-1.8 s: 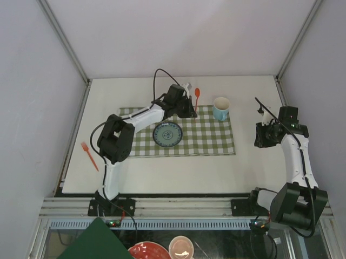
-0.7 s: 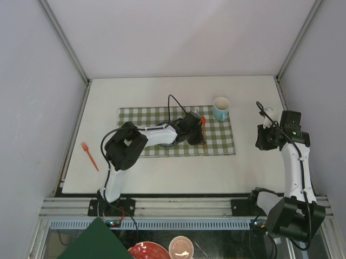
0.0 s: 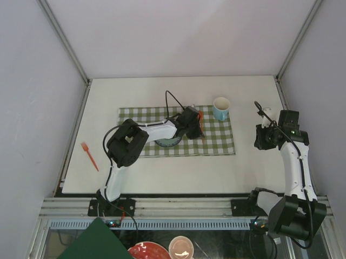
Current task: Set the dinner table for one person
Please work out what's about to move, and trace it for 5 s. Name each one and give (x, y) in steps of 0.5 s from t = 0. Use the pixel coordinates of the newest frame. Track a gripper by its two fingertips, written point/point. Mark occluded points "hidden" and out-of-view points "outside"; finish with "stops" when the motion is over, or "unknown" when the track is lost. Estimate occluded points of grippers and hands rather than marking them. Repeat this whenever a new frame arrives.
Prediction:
robot's left gripper: (204, 137)/(204, 137) (203, 138)/(213, 135) (194, 125)/(206, 125) (125, 123)/(142, 126) (94, 150)/(112, 153) (88, 164)/(106, 162) (84, 160)/(101, 157) (87, 159)/(99, 155) (87, 156)/(96, 153) (87, 151)/(93, 149) (89, 150)/(93, 148)

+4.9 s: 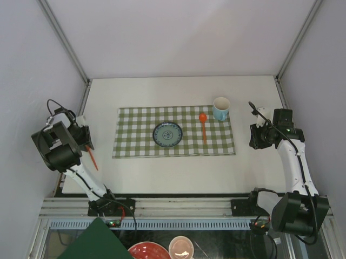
orange fork: (91, 155) (93, 154) (93, 153) (93, 152) (100, 144) (120, 130) (135, 131) (136, 133) stops
robot's left gripper: (88, 151)/(93, 149) (91, 148)/(94, 147) (92, 147)/(93, 147) (93, 145)/(93, 145) (98, 140)/(98, 140) (122, 119)/(122, 119) (136, 125)/(136, 125) (138, 126)/(138, 126) (137, 129)/(139, 129) (127, 124)/(143, 123) (109, 128)/(127, 138)

